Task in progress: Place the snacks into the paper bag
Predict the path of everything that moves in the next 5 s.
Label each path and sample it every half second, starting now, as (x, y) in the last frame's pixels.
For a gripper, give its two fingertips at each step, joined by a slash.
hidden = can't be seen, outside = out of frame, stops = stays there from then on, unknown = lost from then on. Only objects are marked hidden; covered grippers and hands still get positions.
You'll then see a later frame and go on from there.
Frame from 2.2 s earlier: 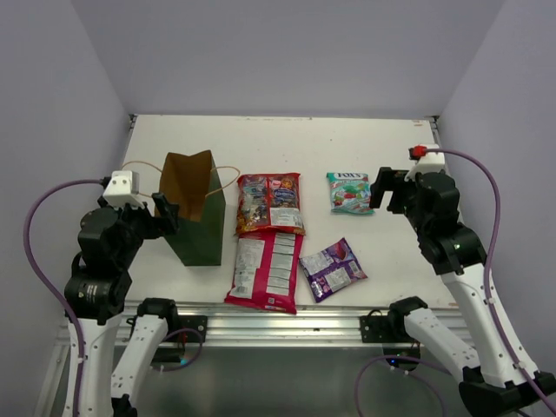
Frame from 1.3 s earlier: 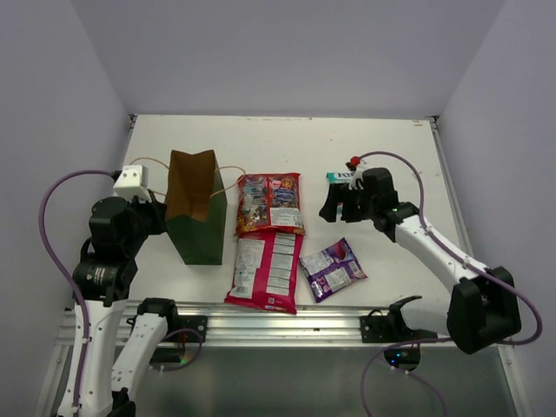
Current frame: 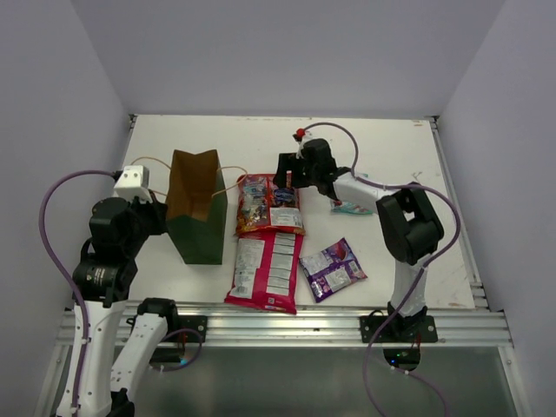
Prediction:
green paper bag: (197, 207) (197, 207) (197, 207) (197, 207) (198, 208) (199, 211) (201, 217) (202, 225) (202, 223) stops
red multicolored snack bag: (269, 204) (269, 204) (270, 204) (268, 201) (274, 190) (271, 155) (230, 126) (207, 142) (201, 150) (196, 159) (192, 165)
robot's left gripper: (165, 205)/(165, 205) (165, 206)/(165, 206) (165, 206)/(165, 206) (165, 206)/(165, 206) (166, 207)/(166, 207) (167, 208)/(167, 208) (170, 209)/(170, 209) (171, 209)/(171, 209) (172, 209)/(172, 209) (177, 214)/(177, 214) (179, 215)/(179, 215)
robot's right gripper: (275, 182)/(295, 179) (277, 186)/(298, 184) (278, 187)/(300, 184) (274, 186)/(294, 184) (288, 189)/(289, 189) (266, 107)/(267, 107) (214, 98)/(214, 97) (193, 105)/(193, 105) (195, 104)/(196, 104) (188, 123)/(188, 123) (168, 145)/(169, 144)

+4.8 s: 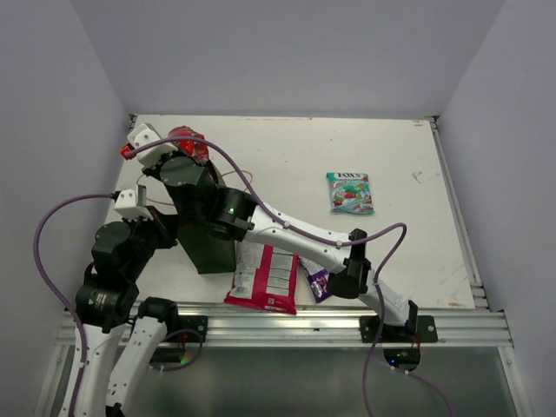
green paper bag: (203, 220) (203, 219) (203, 219) (202, 219) (202, 218) (202, 208) (204, 208) (204, 208) (204, 208) (202, 208) (200, 208)
red multicolored snack bag: (193, 165) (190, 167) (188, 169) (190, 170) (201, 174) (202, 195) (208, 201) stops
robot's left gripper: (178, 215)/(178, 215) (180, 215)/(180, 215) (180, 216)/(180, 216) (180, 216)/(180, 216) (177, 219)/(177, 219) (174, 210)/(174, 210) (183, 220)/(183, 220) (166, 202)/(174, 201) (175, 206)/(189, 203) (183, 206)/(183, 206) (177, 206)/(177, 206)
robot's right gripper: (173, 144)/(173, 144) (163, 145)/(163, 145) (162, 152)/(162, 152) (167, 157)/(167, 157) (171, 179)/(186, 171) (165, 182)/(198, 160) (204, 223)/(246, 196) (265, 232)/(304, 216) (291, 237)/(326, 225) (300, 253)/(330, 243) (291, 247)/(321, 241)

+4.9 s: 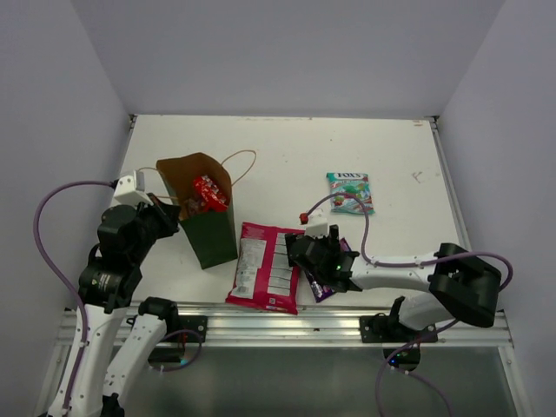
large pink snack bag: (265, 268) (262, 269) (259, 270) (267, 177) (220, 140) (171, 141) (173, 161) (170, 171) (184, 180) (192, 180) (200, 179)
robot's right gripper: (293, 248)/(322, 242) (278, 251)/(305, 244) (276, 251)/(278, 250) (276, 191)/(276, 191) (210, 101)/(210, 101) (166, 134)/(166, 134) (160, 134)/(161, 134) (147, 156)/(147, 156) (167, 180)/(167, 180) (195, 178)/(195, 178) (210, 177)/(210, 177)

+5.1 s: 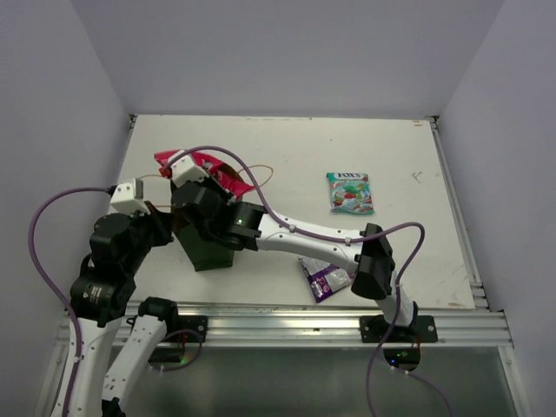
large pink snack bag: (202, 179) (197, 183) (194, 188) stops
purple snack packet: (332, 270) (332, 270) (332, 270) (332, 270) (332, 270) (332, 270) (329, 269) (289, 248) (216, 217) (184, 194) (189, 182)
robot's right gripper: (212, 178)/(212, 177) (207, 181)/(207, 181) (204, 202)/(225, 183) (254, 146)/(298, 130) (302, 254)/(332, 240) (300, 277)/(329, 265) (314, 274)/(321, 271) (281, 232)/(282, 231) (190, 171)/(191, 170) (191, 197)/(192, 196) (186, 175)/(188, 174)

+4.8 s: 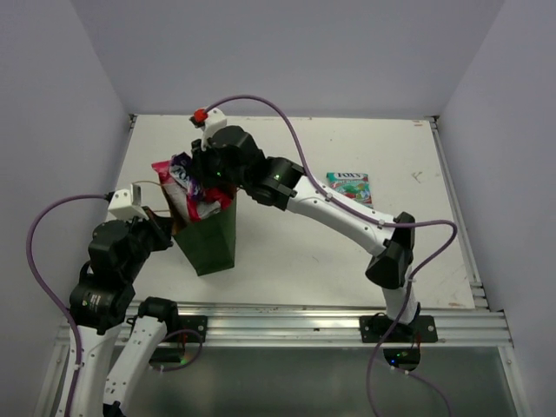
purple snack packet: (189, 179) (191, 188) (191, 191) (191, 193) (191, 193) (191, 193) (191, 193) (191, 193) (192, 194) stops
teal Fox's candy packet: (350, 193) (350, 193) (350, 193) (350, 193) (350, 193) (350, 192) (346, 187) (300, 142) (222, 163) (200, 186) (202, 193)
robot's right gripper: (190, 170)/(192, 169) (196, 190)/(197, 190) (197, 193)/(219, 175) (274, 136)/(310, 123) (325, 192)/(354, 192) (325, 201)/(353, 200) (342, 198)/(344, 198) (307, 153)/(310, 152) (216, 163)/(217, 162) (213, 206)/(215, 205) (222, 214)/(224, 213)

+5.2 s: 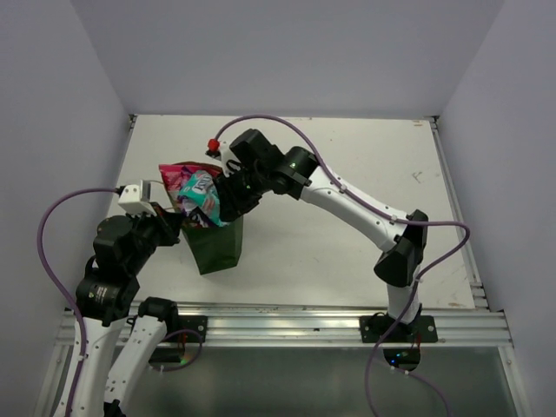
green paper bag: (208, 216) (208, 216) (208, 216) (207, 216) (206, 214) (208, 213) (218, 208) (247, 206) (276, 207) (285, 205) (288, 206)
large pink snack bag: (196, 194) (196, 194) (196, 194) (196, 193) (195, 192) (198, 189) (208, 182) (236, 176) (271, 177) (281, 179) (283, 182)
purple snack packet: (196, 197) (196, 197) (196, 197) (196, 197) (196, 195) (199, 192) (210, 185) (237, 180) (270, 183) (280, 187) (281, 192)
teal Fox's candy packet: (204, 196) (206, 196) (207, 195) (206, 195) (205, 193) (208, 192) (220, 185) (244, 181) (278, 183) (287, 187) (291, 191)
robot's left gripper: (182, 214)/(182, 214) (182, 213)/(182, 213) (181, 212)/(181, 212) (181, 211)/(181, 211) (180, 209)/(180, 209) (181, 206)/(181, 206) (193, 197)/(193, 197) (215, 189)/(215, 189) (250, 194)/(250, 194) (257, 197)/(257, 197) (246, 175)/(264, 185)
robot's right gripper: (222, 219)/(228, 214) (211, 184)/(229, 168) (254, 208)/(273, 196) (241, 199)/(260, 188) (232, 195)/(248, 186) (234, 184)/(234, 183) (241, 179)/(241, 179) (266, 172)/(266, 172) (307, 175)/(307, 174) (315, 182)/(315, 181) (312, 165)/(338, 155)

